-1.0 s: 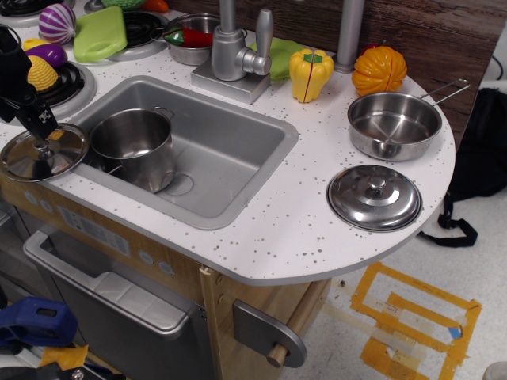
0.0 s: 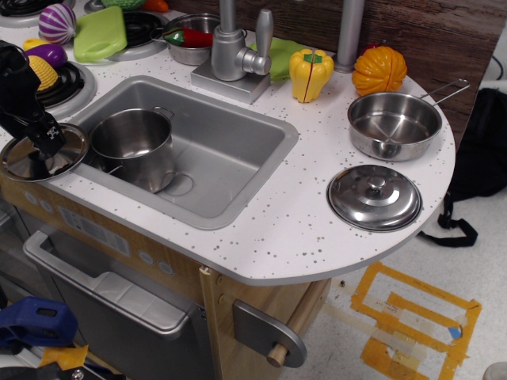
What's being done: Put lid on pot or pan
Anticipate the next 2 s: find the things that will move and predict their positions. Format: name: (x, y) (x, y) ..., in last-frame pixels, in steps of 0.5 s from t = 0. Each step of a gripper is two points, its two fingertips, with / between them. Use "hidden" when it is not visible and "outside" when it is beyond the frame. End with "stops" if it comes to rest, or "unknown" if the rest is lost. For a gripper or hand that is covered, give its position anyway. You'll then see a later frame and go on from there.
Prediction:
round steel lid: (44, 152) (44, 152) (44, 152) (73, 133) (102, 114)
black robot gripper: (54, 156)/(38, 142) (55, 159)/(37, 144) (50, 155)/(41, 148) (78, 136)/(70, 129) (107, 118)/(98, 110)

